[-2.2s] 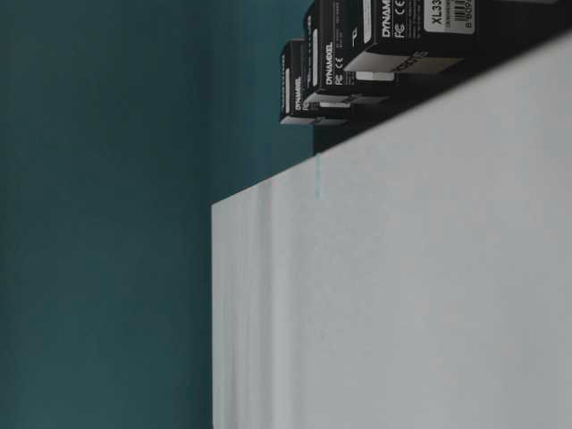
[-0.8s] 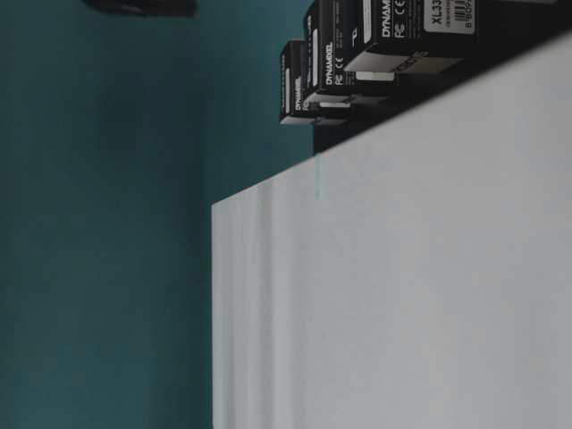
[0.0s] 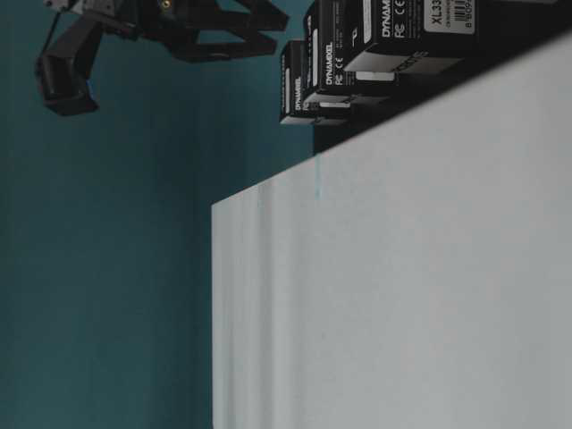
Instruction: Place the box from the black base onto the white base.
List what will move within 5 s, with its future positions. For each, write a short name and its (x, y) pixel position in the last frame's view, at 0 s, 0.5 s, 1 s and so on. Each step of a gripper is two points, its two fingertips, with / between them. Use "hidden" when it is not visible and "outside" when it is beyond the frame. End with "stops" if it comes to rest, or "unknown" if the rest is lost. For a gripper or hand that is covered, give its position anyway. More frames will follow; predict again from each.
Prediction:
small black Dynamixel box: (316, 82) (316, 82) (316, 82) (316, 82) (316, 82) (309, 81) (270, 81) (191, 96) (106, 135) (95, 185) (125, 217)
black robot gripper: (287, 21)/(275, 46) (307, 38)/(290, 59) (324, 74)/(302, 94) (329, 76)/(309, 93) (333, 77)/(315, 91) (330, 78)/(314, 90) (291, 76)/(280, 88) (210, 90)/(204, 101) (122, 130)/(122, 139) (111, 181)/(113, 185) (143, 214)/(143, 216)

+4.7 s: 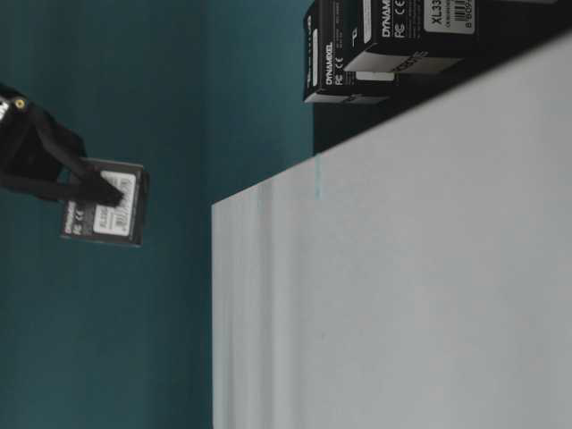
small black Dynamixel box: (105, 202) (141, 229) (172, 228) (179, 235) (184, 239) stops
black robot gripper: (122, 198)/(123, 202) (160, 227)/(158, 228) (191, 224)/(187, 226) (198, 233)/(193, 233) (188, 223)/(183, 224) (154, 187)/(149, 190) (121, 151)/(115, 157) outside outside outside outside

